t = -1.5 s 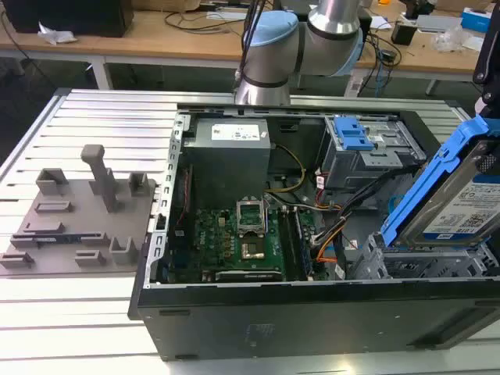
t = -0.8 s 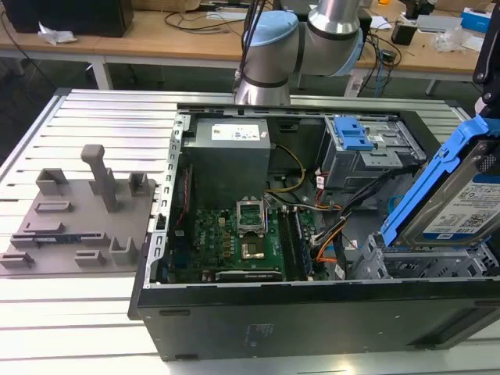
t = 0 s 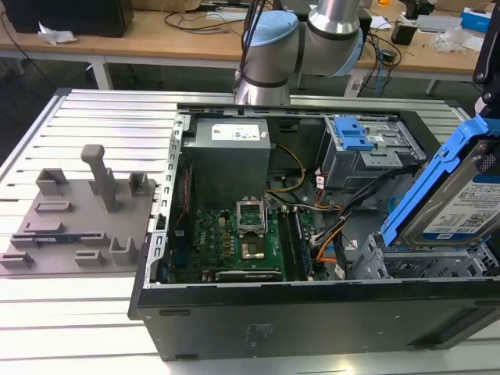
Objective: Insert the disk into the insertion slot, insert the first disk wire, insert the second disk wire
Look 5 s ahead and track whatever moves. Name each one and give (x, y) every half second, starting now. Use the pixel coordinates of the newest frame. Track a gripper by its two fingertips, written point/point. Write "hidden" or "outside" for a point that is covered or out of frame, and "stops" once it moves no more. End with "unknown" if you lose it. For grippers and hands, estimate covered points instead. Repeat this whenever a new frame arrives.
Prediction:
hard disk in blue caddy: (471, 190) (471, 187) (471, 184) (471, 182) (472, 183) (473, 184) (470, 183) (468, 181) (465, 179) (463, 180) (462, 183)
gripper: (472, 149)/(490, 171) (469, 143)/(486, 166) (470, 143)/(486, 166) (473, 144)/(490, 166) (473, 145)/(489, 168) (473, 146)/(490, 168) (473, 146)/(490, 168) (471, 143)/(488, 165) (468, 140)/(483, 161) (466, 142)/(481, 163) (463, 147)/(478, 168)

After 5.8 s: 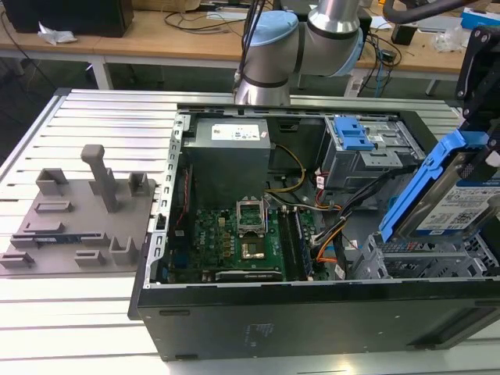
hard disk in blue caddy: (455, 191) (452, 194) (450, 197) (447, 202) (443, 207) (439, 213) (435, 219) (425, 233) (410, 254) (398, 270) (398, 270)
gripper: (457, 156)/(472, 177) (455, 160)/(469, 181) (452, 164)/(466, 185) (448, 170)/(462, 190) (445, 175)/(458, 196) (441, 180)/(454, 201) (437, 187)/(449, 207) (431, 195)/(443, 215) (428, 195)/(442, 221) stops

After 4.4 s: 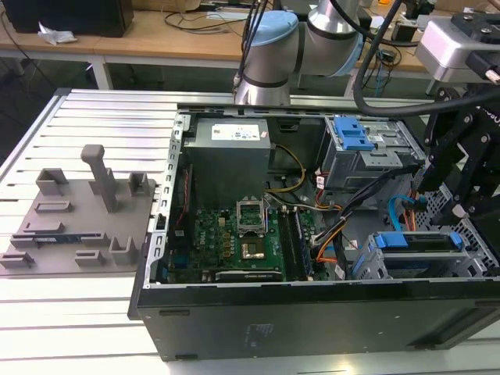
gripper: (427, 192)/(444, 223) (427, 192)/(444, 223) (426, 193)/(444, 223) (426, 193)/(443, 224) (424, 191)/(444, 218) (423, 188)/(444, 211) (413, 170)/(432, 189) (403, 154)/(420, 170) (408, 157)/(425, 172) (410, 161)/(426, 175) (413, 157)/(428, 168)

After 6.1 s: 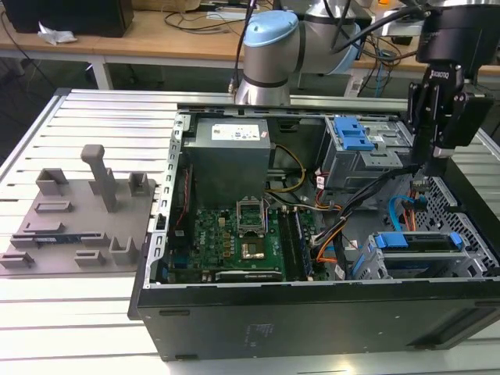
gripper: (420, 165)/(434, 176) (422, 169)/(437, 179) (421, 173)/(435, 183) (419, 175)/(434, 184) (417, 174)/(432, 182) (417, 179)/(431, 187) (417, 178)/(430, 186) (414, 178)/(427, 185) (415, 178)/(428, 184) (416, 181)/(426, 186) (417, 182)/(423, 185)

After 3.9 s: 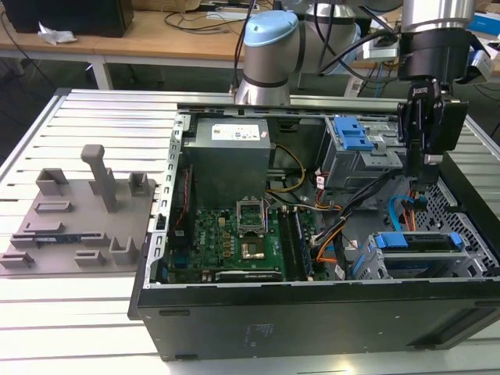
gripper: (415, 177)/(428, 184) (416, 181)/(426, 186) (416, 181)/(425, 185) (417, 182)/(422, 184) (418, 182)/(423, 185) (418, 183)/(423, 186) (419, 184)/(421, 185) (419, 185)/(421, 186) (422, 193)/(424, 194) (419, 193)/(421, 195) (421, 189)/(423, 191)

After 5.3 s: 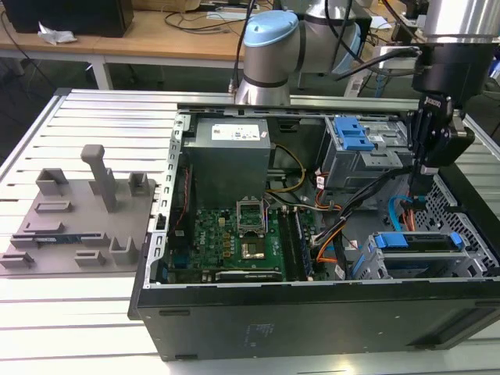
gripper: (420, 188)/(422, 190) (421, 186)/(423, 188) (425, 191)/(427, 194) (428, 198)/(430, 201) (425, 195)/(427, 198) (427, 198)/(429, 201) (430, 203)/(432, 206) (432, 207)/(434, 210) (434, 210)/(437, 213) stops

